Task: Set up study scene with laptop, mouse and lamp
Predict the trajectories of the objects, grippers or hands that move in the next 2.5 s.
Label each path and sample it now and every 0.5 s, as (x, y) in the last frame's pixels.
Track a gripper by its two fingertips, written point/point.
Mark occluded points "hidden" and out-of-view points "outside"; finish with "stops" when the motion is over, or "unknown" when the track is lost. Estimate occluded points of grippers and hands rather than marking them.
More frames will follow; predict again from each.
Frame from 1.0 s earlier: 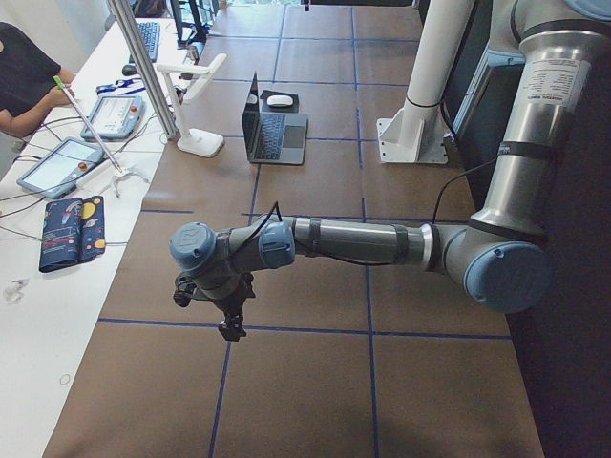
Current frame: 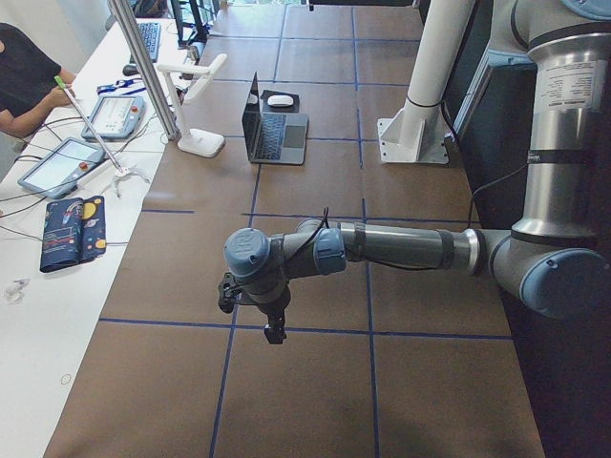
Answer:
robot's left gripper: (283, 337)/(287, 302) (280, 333)/(285, 298) (282, 335)/(288, 301) (278, 333)/(286, 298) (275, 328)/(283, 294) (275, 327)/(283, 293)

